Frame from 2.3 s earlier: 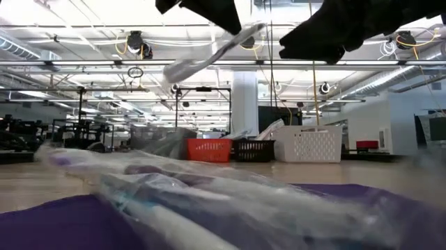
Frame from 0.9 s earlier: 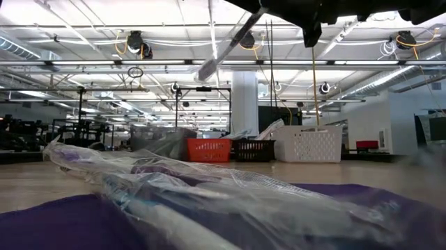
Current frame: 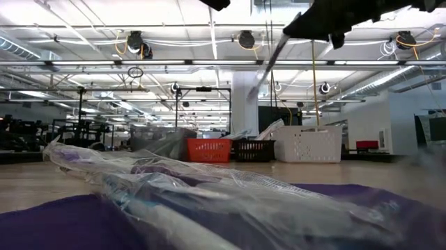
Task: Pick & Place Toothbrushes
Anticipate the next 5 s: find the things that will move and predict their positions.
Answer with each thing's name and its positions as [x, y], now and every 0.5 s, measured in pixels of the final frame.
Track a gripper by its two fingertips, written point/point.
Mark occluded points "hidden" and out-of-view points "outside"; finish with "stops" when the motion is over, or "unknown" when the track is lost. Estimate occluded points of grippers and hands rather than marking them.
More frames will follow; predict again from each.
wrapped dark purple toothbrush: [270, 64] [289, 89] [308, 114] [320, 128] hidden hidden hidden hidden hidden hidden hidden
wrapped white toothbrush: hidden hidden hidden hidden hidden hidden hidden hidden hidden [96, 174] [161, 110]
robot's left gripper: [222, 9]/[228, 6] [216, 15]/[221, 13] [217, 20]/[222, 17] [218, 25]/[224, 24] [218, 25]/[224, 24] [211, 36]/[214, 34] [148, 108]/[141, 108] [87, 151]/[72, 152] [100, 159]/[85, 162] [95, 182]/[87, 184] [146, 133]/[146, 133]
robot's right gripper: [286, 33]/[286, 34] [316, 57]/[317, 57] [323, 89]/[324, 89] [319, 110]/[320, 111] [316, 110]/[324, 112] [302, 100]/[309, 108] [291, 81]/[293, 94] [287, 81]/[290, 92] [287, 80]/[289, 91] [288, 88]/[290, 99] [290, 94]/[292, 105]

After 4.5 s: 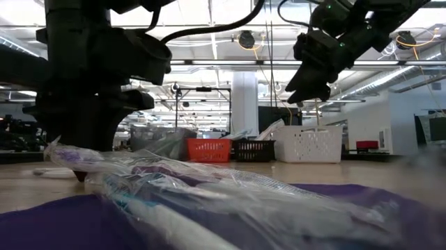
wrapped white toothbrush: [96, 174] [161, 110] [211, 53] [234, 29] [248, 28] [256, 31] [259, 35] [273, 54] [289, 75] [306, 97] [306, 105]
robot's left gripper: [95, 182]/[87, 184] [146, 133]/[146, 133] [223, 35]/[224, 34] [243, 17]/[244, 16] [254, 14]/[256, 12] [261, 15]/[263, 13] [260, 18]/[263, 13] [241, 41]/[250, 34] [239, 46]/[248, 38] stops
robot's right gripper: [288, 88]/[290, 99] [290, 94]/[292, 105] [273, 60]/[272, 73] outside/[260, 11] outside outside outside [281, 22]/[281, 23] [298, 58]/[298, 58] [301, 83]/[301, 83] [299, 92]/[300, 92]

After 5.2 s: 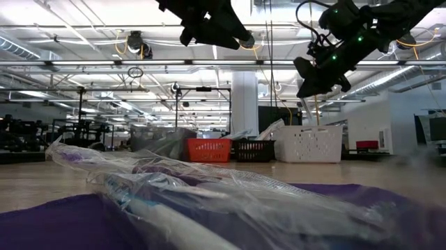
wrapped white toothbrush: [307, 108] [308, 119] hidden hidden hidden hidden hidden hidden hidden hidden hidden
wrapped purple and white toothbrush: [213, 187] [213, 187] [213, 187] [213, 187] [213, 187] [203, 185] [202, 138] [229, 47] [205, 11] [193, 3] [201, 6]
wrapped blue and white toothbrush: [174, 222] [174, 222] [174, 222] [174, 222] [174, 222] [171, 223] [160, 208] [183, 137] [196, 88] [202, 73] [213, 69]
purple cloth: [223, 222] [223, 222] [223, 222] [223, 222] [223, 222] [223, 222] [223, 222] [244, 196] [255, 179] stops
robot's left gripper: [239, 46]/[248, 38] [239, 46]/[248, 38] [222, 65]/[222, 55] [177, 79]/[157, 59] [146, 162]/[111, 158] [139, 176]/[116, 175] [163, 141]/[162, 141] [216, 32]/[216, 31] [211, 21]/[211, 21] outside [208, 5]/[209, 4]
robot's right gripper: [300, 95]/[302, 95] [304, 102]/[314, 104] [295, 101]/[305, 105] [289, 97]/[298, 104] [287, 94]/[295, 101] [287, 94]/[295, 101] [288, 95]/[296, 102] [288, 95]/[296, 102] [288, 95]/[296, 102] [288, 95]/[295, 102] [278, 67]/[279, 79]

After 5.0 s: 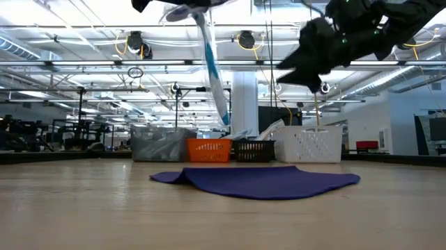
wrapped purple and white toothbrush: [201, 6] [203, 4] [203, 5] [201, 8] [224, 24] [252, 45] [272, 78] [284, 99] [301, 98] [313, 104] [318, 117]
wrapped blue and white toothbrush: [213, 69] [213, 69] [214, 68] [214, 68] [224, 103] [237, 146] [242, 164] stops
robot's left gripper: [208, 5]/[209, 4] [211, 4]/[211, 3] [211, 4]/[211, 3] [210, 5]/[211, 3] [207, 5]/[208, 2] [194, 14]/[195, 11] stops
robot's right gripper: [278, 67]/[279, 79] outside/[270, 19] outside outside outside [275, 6]/[275, 8] [291, 48]/[291, 49] [300, 66]/[300, 67] [314, 71]/[314, 72] [325, 88]/[326, 88] [319, 97]/[323, 99]

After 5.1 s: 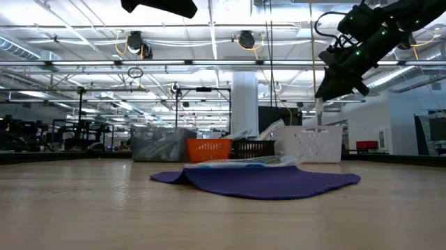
wrapped blue and white toothbrush: [242, 164] [242, 164] [242, 164] [242, 164] [242, 164] [242, 164] [241, 164] [232, 134] [222, 96] [235, 75] [249, 59]
robot's left gripper: [195, 14]/[196, 11] [195, 14]/[196, 11] [211, 32]/[213, 30] [232, 88]/[236, 85] [232, 129]/[241, 127] [228, 157]/[237, 159] [227, 161]/[231, 162] [231, 149]/[231, 149] [215, 86]/[215, 86] [227, 75]/[227, 75] [245, 50]/[245, 50]
robot's right gripper: [318, 95]/[322, 98] [313, 90]/[324, 96] [308, 86]/[318, 95] [307, 90]/[314, 101] [302, 91]/[308, 103] [301, 89]/[306, 101] [300, 88]/[306, 101] [300, 88]/[306, 101] [300, 88]/[306, 101] [294, 69]/[296, 85] [276, 34]/[275, 55]

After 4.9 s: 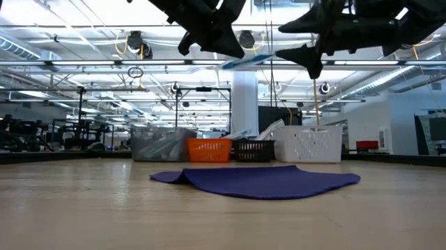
wrapped blue and white toothbrush: [249, 61] [252, 51] [254, 49] [253, 56] [241, 79] [222, 101] [214, 117] [211, 122] [209, 129] [214, 137] [217, 138]
robot's left gripper: [243, 54]/[243, 54] [249, 46]/[249, 46] [249, 46]/[249, 46] [223, 45]/[229, 43] [214, 38]/[221, 33] [209, 43]/[215, 38] [209, 45]/[215, 41] [209, 45]/[216, 41] [209, 46]/[216, 41] [209, 46]/[216, 41] [197, 52]/[203, 49]
robot's right gripper: [280, 30]/[278, 52] [268, 37]/[267, 43] [267, 43]/[267, 43] [268, 42]/[268, 42] [251, 66]/[251, 66] [232, 91]/[232, 91] [223, 107]/[223, 107] [221, 112]/[221, 112] [218, 112]/[222, 117] [218, 111]/[225, 119] [209, 73]/[209, 87]

